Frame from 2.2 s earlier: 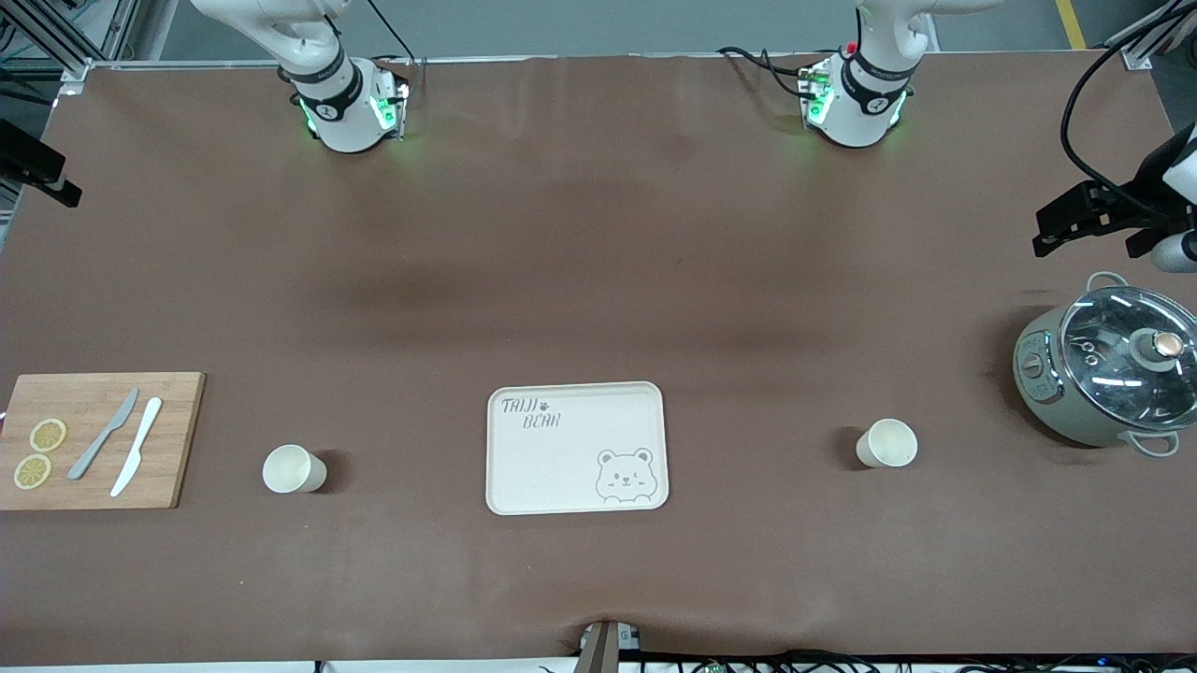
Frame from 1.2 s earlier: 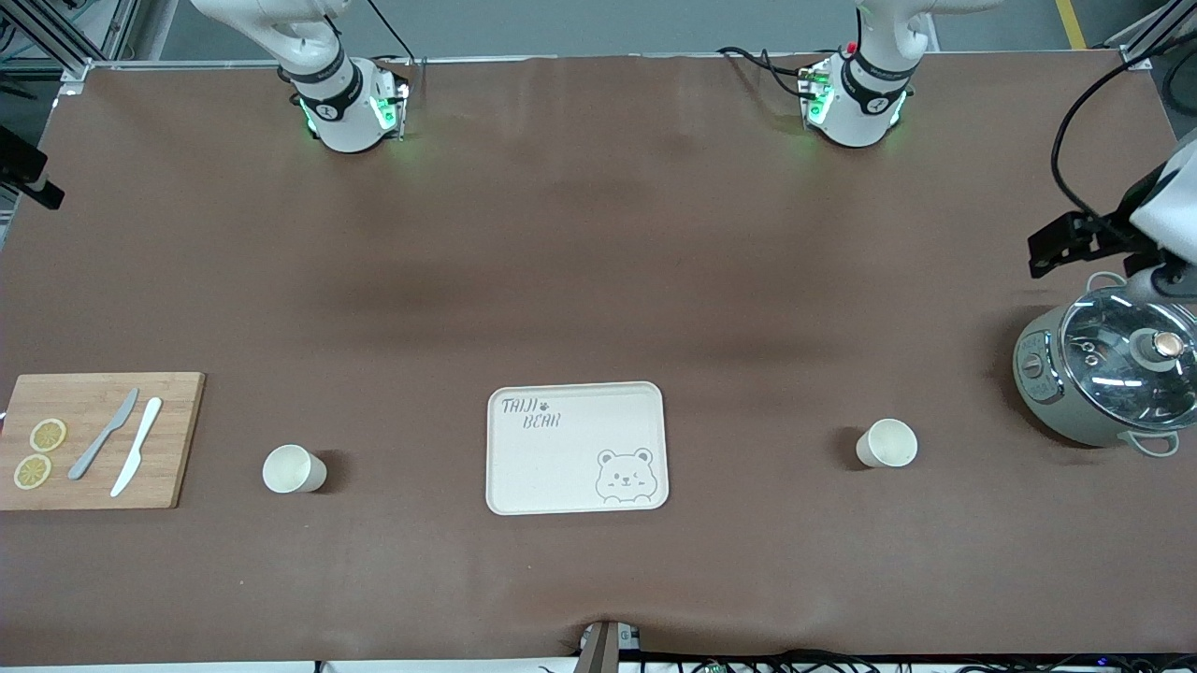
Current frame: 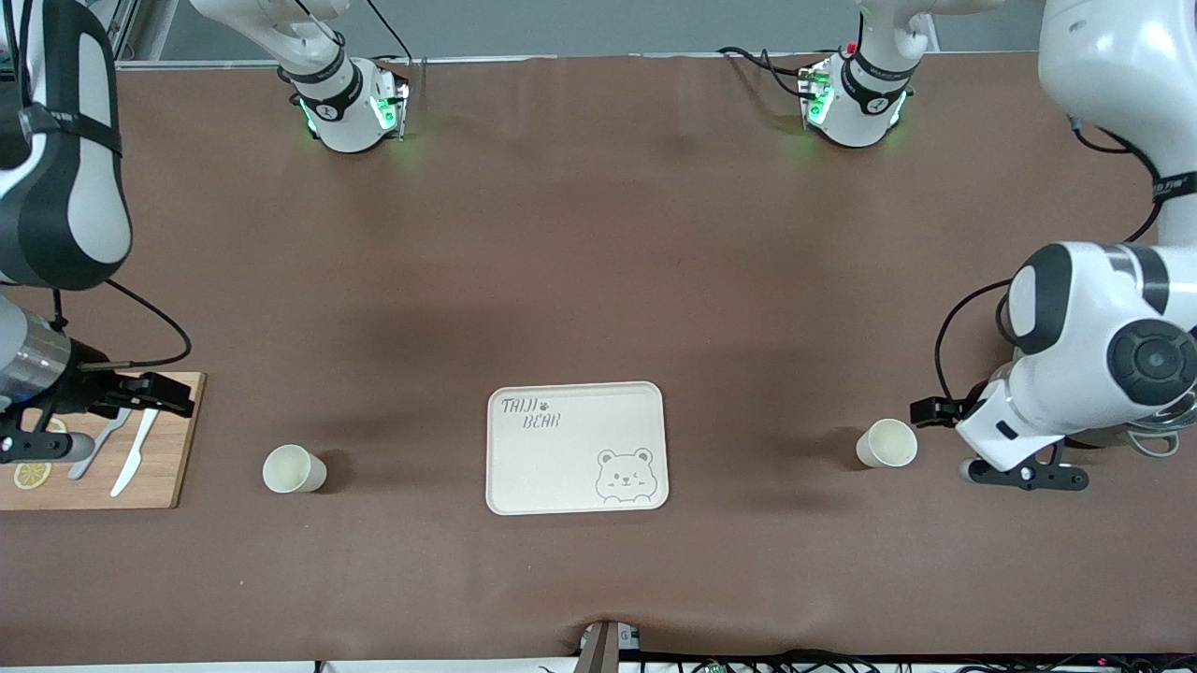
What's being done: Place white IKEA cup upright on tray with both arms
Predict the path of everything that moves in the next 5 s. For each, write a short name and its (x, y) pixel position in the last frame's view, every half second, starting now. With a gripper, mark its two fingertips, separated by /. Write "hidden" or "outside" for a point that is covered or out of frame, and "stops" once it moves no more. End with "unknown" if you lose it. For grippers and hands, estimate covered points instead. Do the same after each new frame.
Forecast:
white cup: (294, 469) (294, 469) (294, 469) (294, 469) (294, 469) (294, 469) (294, 469) (291, 466) (308, 462) (335, 457) (407, 442)
white cup: (886, 445) (886, 445) (886, 445) (886, 445) (884, 445) (872, 450) (828, 448) (745, 427) (690, 415) (646, 406) (638, 408)
robot's left gripper: (921, 423)/(985, 427) (894, 440)/(952, 444) (878, 439)/(932, 444) (880, 438)/(920, 442) (895, 449)/(897, 449) (891, 460)/(893, 460) (844, 455)/(846, 455) (766, 433)/(768, 433) (690, 410)/(692, 410) (660, 406)/(662, 405) (651, 408)/(654, 407)
robot's right gripper: (121, 413)/(189, 412) (180, 450)/(242, 447) (198, 469)/(256, 467) (209, 476)/(266, 474) (221, 472)/(277, 469) (233, 474)/(287, 471) (244, 472)/(296, 469) (270, 472)/(283, 471) (278, 472)/(281, 472) (321, 454)/(323, 454) (400, 433)/(402, 434)

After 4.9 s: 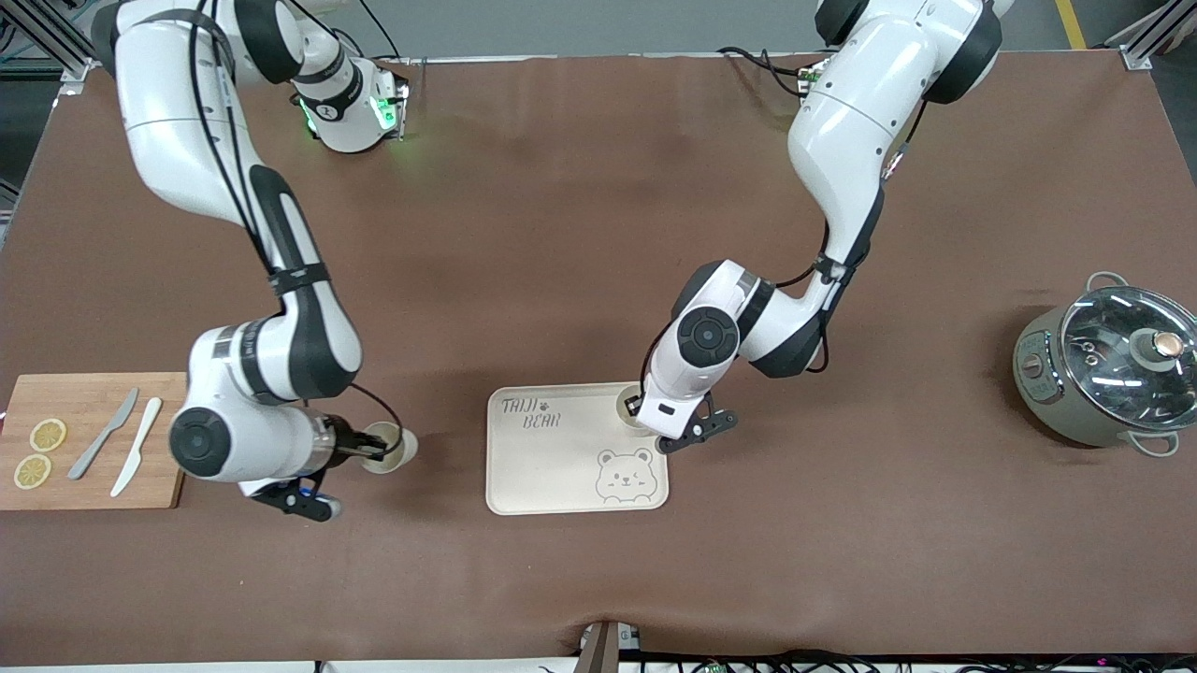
white cup: (387, 447) (465, 427) (515, 428) (530, 435) stops
robot's left gripper: (652, 407)/(654, 407) (639, 414)/(665, 404) (638, 420)/(687, 400) (678, 413)/(732, 398) (760, 419)/(820, 412) (849, 398)/(915, 398) (948, 370)/(1018, 372) (991, 325)/(1066, 327) (1020, 299)/(1101, 296) (1037, 279)/(1122, 276) (1034, 279)/(1119, 276)
robot's right gripper: (376, 440)/(378, 441) (457, 417)/(459, 418) (508, 422)/(510, 424) (519, 429)/(521, 430) (525, 426)/(529, 429) (505, 419)/(537, 442) (444, 363)/(495, 390) (247, 193)/(315, 209) (98, 157)/(168, 161) (60, 163)/(130, 167) (59, 175)/(131, 177)

